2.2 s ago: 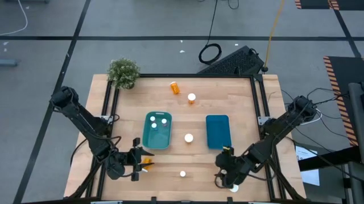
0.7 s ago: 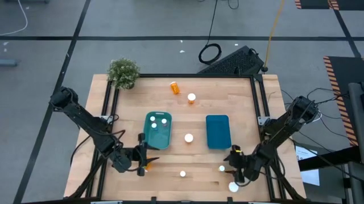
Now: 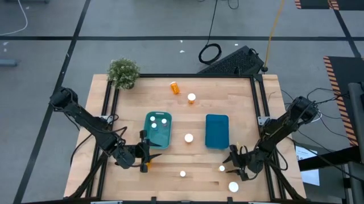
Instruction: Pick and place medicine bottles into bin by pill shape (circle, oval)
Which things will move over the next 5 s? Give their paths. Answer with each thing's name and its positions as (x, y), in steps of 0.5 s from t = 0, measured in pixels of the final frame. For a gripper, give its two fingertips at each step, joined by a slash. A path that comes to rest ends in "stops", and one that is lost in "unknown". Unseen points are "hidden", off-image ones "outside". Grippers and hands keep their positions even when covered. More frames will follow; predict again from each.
small white-capped vial: (221, 169) (221, 169) (221, 169) (221, 169) (221, 169) (214, 161) (203, 145) (196, 139) (193, 136) stops
robot's left gripper: (162, 147)/(162, 154) (162, 147)/(162, 154) (162, 147)/(162, 154) (162, 147)/(162, 154) (163, 147)/(163, 155) (168, 144)/(168, 153) (173, 138)/(171, 148) (174, 124)/(174, 136) (185, 129)/(185, 139) (191, 127)/(190, 136) (192, 129)/(191, 138)
robot's right gripper: (226, 173)/(223, 164) (223, 174)/(221, 166) (222, 174)/(220, 168) (221, 173)/(219, 169) (220, 173)/(219, 169) (212, 167)/(212, 163) (203, 143)/(203, 140) (196, 137)/(197, 133) (194, 142)/(195, 139) stops

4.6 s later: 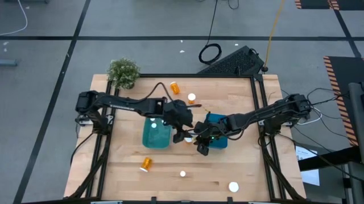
small white-capped vial: (192, 136) (192, 136) (192, 136) (192, 136) (192, 136) (191, 136) (182, 133) (169, 129) (163, 129) stops
robot's left gripper: (192, 127)/(192, 137) (192, 128)/(191, 138) (193, 131)/(192, 138) (193, 131)/(192, 138) (193, 132)/(192, 136) (192, 132)/(191, 136) (182, 128)/(182, 132) (169, 121)/(170, 125) (162, 124)/(163, 128) stops
robot's right gripper: (194, 143)/(194, 140) (194, 143)/(195, 140) (194, 142)/(195, 139) (194, 142)/(195, 139) (194, 142)/(195, 139) (193, 141)/(194, 135) (197, 141)/(200, 130) (203, 138)/(204, 127) stops

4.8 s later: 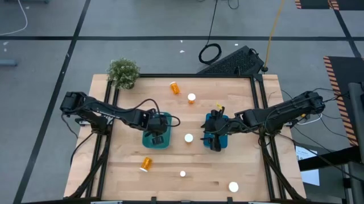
robot's left gripper: (161, 126)/(162, 130) (161, 125)/(162, 130) (162, 125)/(163, 130) (163, 126)/(164, 131) (161, 138)/(162, 144) (165, 154)/(165, 161) (165, 157)/(165, 164) (165, 157)/(165, 164) (165, 157)/(165, 164) (165, 157)/(165, 164) (169, 160)/(169, 167)
robot's right gripper: (200, 138)/(201, 127) (200, 138)/(201, 127) (200, 138)/(201, 127) (196, 155)/(194, 143) (193, 174)/(192, 165) (189, 178)/(188, 169) (188, 178)/(187, 170) (186, 179)/(185, 170) (183, 178)/(183, 169) stops

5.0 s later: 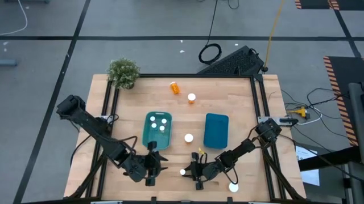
small white-capped vial: (183, 172) (184, 164) (185, 157) (186, 154) (186, 154) (186, 154) (186, 154) (178, 152) (166, 147) (154, 141) (153, 139)
robot's left gripper: (169, 160)/(169, 167) (172, 159)/(171, 168) (177, 145)/(177, 157) (182, 146)/(182, 157) (185, 148)/(185, 157) (186, 149)/(186, 157) (186, 150)/(186, 155) (183, 151)/(182, 156) (171, 143)/(171, 149) (159, 135)/(160, 140) (153, 131)/(155, 135)
robot's right gripper: (183, 175)/(182, 171) (183, 164)/(183, 160) (183, 158)/(183, 154) (185, 159)/(186, 155) (186, 158)/(186, 155) (186, 158)/(186, 155) (186, 158)/(186, 155) (188, 161)/(188, 151) (195, 167)/(194, 156) stops

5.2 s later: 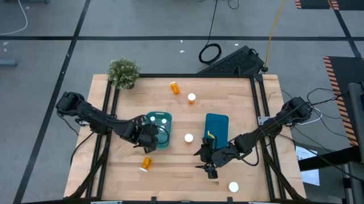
robot's left gripper: (151, 131)/(153, 136) (154, 133)/(155, 137) (154, 133)/(155, 137) (153, 134)/(155, 138) (153, 134)/(155, 138) (153, 133)/(155, 140) (154, 131)/(156, 139) (149, 149)/(151, 158) (137, 175)/(138, 182) (137, 168)/(143, 180) (141, 163)/(148, 174)
robot's right gripper: (195, 167)/(194, 156) (194, 164)/(193, 153) (193, 165)/(192, 154) (192, 165)/(192, 154) (192, 165)/(192, 154) (193, 165)/(192, 154) (193, 165)/(192, 154) (193, 165)/(192, 154) (190, 161)/(189, 150) stops

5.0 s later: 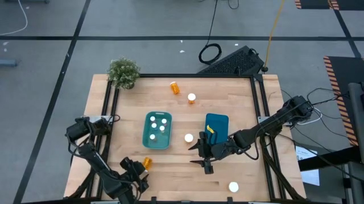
large orange pill bottle: (146, 164) (146, 164) (146, 165) (149, 166) (164, 155) (173, 151) (176, 152) (177, 154) (185, 153) (195, 152) (205, 150)
robot's left gripper: (141, 163)/(148, 174) (142, 162)/(149, 170) (142, 164)/(147, 171) (144, 166)/(148, 175) (164, 152)/(166, 162) (173, 146)/(174, 156) (174, 149)/(174, 159) (176, 150)/(175, 160) (179, 145)/(178, 164) (181, 139)/(183, 155) (198, 144)/(201, 160)
robot's right gripper: (190, 161)/(189, 150) (190, 161)/(189, 150) (190, 161)/(189, 150) (183, 162)/(183, 150) (179, 157)/(180, 145) (180, 158)/(181, 144) (180, 157)/(180, 147) (181, 158)/(180, 150) (188, 159)/(187, 151) (199, 163)/(197, 153) (209, 155)/(207, 145)

